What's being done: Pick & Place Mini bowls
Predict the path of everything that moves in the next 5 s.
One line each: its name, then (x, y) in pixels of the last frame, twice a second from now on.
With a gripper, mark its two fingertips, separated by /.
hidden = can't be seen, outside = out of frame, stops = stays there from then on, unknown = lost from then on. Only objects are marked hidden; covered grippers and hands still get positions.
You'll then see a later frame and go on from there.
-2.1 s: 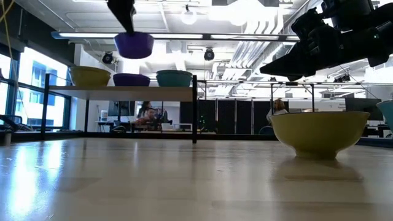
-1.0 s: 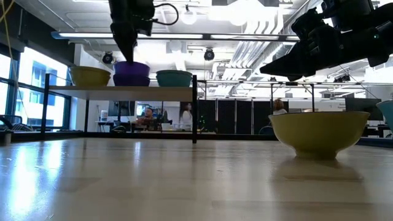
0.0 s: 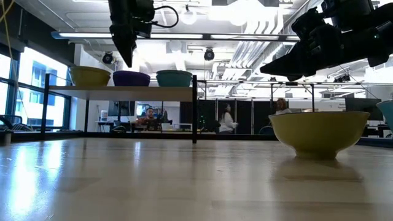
yellow bowl: (319, 134) (319, 134) (319, 134) (319, 134) (319, 134) (319, 134) (319, 134) (319, 134) (306, 128) (275, 113) (205, 97)
robot's left gripper: (129, 68)/(129, 67) (137, 44)/(137, 44) (167, 38)/(167, 38) (180, 47)/(180, 47) (169, 55)/(169, 55) (156, 61)/(156, 61) (148, 66)/(148, 66) (148, 65)/(148, 65) (148, 66)/(148, 66) stops
robot's right gripper: (260, 70)/(260, 70) (260, 70)/(260, 70) (260, 69)/(260, 69) (260, 69)/(260, 69) (263, 62)/(263, 62) (275, 65)/(274, 65) (323, 72)/(312, 76) (390, 99)/(354, 98) (370, 129)/(351, 124) (311, 114)/(309, 114) (227, 84)/(227, 84)

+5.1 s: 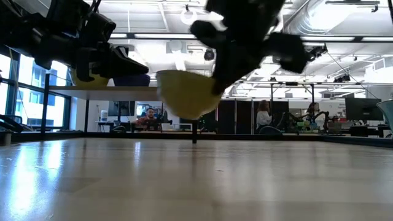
yellow bowl: (189, 94) (158, 115) (154, 126) (153, 131) stops
robot's left gripper: (147, 69)/(147, 69) (146, 71)/(146, 71) (146, 71)/(146, 71) (145, 75)/(145, 75) (145, 74)/(144, 74) (141, 79)/(141, 79) (115, 75)/(114, 75) (127, 90)/(114, 86) (146, 110)/(137, 107) (152, 114)/(150, 115) (151, 130)/(149, 131)
robot's right gripper: (215, 93)/(214, 92) (184, 114)/(183, 114) (180, 124)/(176, 122) (186, 81)/(178, 78) (209, 65)/(209, 65) (238, 55)/(237, 55) (241, 58)/(241, 58) (241, 59)/(241, 59) (241, 62)/(241, 62) stops

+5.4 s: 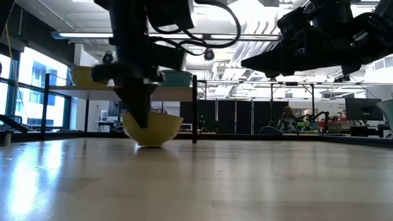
yellow bowl: (152, 128) (145, 89) (138, 49) (128, 31) (113, 43) (99, 55) (90, 65) (90, 69) stops
robot's left gripper: (143, 128)/(143, 128) (139, 84)/(139, 84) (147, 28)/(146, 28) (125, 27)/(125, 27) (105, 44)/(105, 44) (97, 59)/(97, 59) (92, 64)/(92, 64) (90, 66)/(90, 66) (88, 63)/(88, 63) (87, 59)/(86, 59) (92, 63)/(91, 63)

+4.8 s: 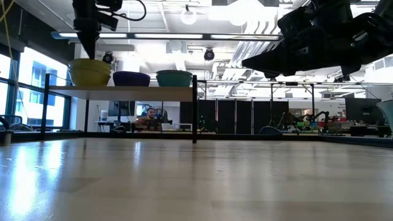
robot's left gripper: (92, 59)/(92, 59) (93, 66)/(92, 66) (93, 66)/(92, 66) (93, 58)/(91, 58) (104, 44)/(103, 44) (130, 31)/(130, 31) (156, 39)/(156, 39) (153, 50)/(153, 50) (149, 53)/(149, 53) stops
robot's right gripper: (243, 63)/(243, 63) (243, 63)/(243, 63) (243, 63)/(243, 63) (243, 63)/(243, 63) (243, 63)/(243, 63) (243, 63)/(243, 63) (243, 63)/(243, 63) (246, 85)/(246, 85) (287, 79)/(283, 83) (343, 79)/(334, 89) outside/(382, 79)

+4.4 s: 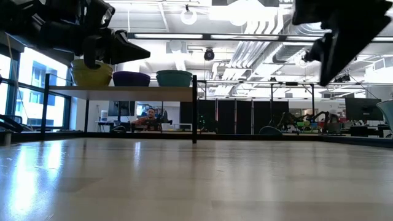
teal bowl: (389, 116) (389, 116) (389, 116) (389, 116) (388, 107) (371, 91) (303, 101) (234, 112) (191, 120) (186, 124) (181, 129)
robot's left gripper: (149, 53)/(149, 53) (149, 53)/(149, 53) (148, 53)/(148, 53) (148, 55)/(148, 55) (148, 55)/(148, 55) (148, 56)/(148, 56) (146, 59)/(146, 59) (144, 61)/(144, 61) stops
robot's right gripper: (330, 77)/(323, 85) (392, 69)/(375, 81) outside outside outside outside (251, 82)/(251, 83) (209, 119)/(210, 120) (206, 122)/(207, 122) (201, 122)/(202, 123) (196, 119)/(201, 123)

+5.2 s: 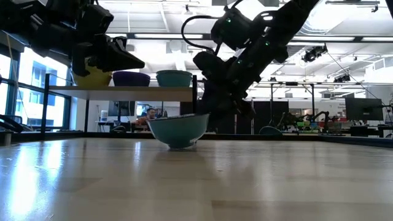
teal bowl: (179, 131) (182, 132) (182, 132) (182, 132) (181, 130) (179, 122) (178, 114) (174, 81) (170, 33) (172, 46) (174, 60)
robot's left gripper: (143, 64)/(143, 64) (143, 65)/(143, 65) (141, 64)/(141, 64) (145, 65)/(145, 65) (165, 94)/(154, 98) (168, 119)/(156, 124) (160, 123)/(159, 124) (160, 54)/(159, 55) (162, 27)/(161, 27) (170, 57)/(170, 57) (169, 66)/(169, 66)
robot's right gripper: (196, 119)/(202, 124) (198, 119)/(205, 125) (212, 86)/(215, 92) (241, 88)/(241, 89) (248, 88)/(248, 88) stops

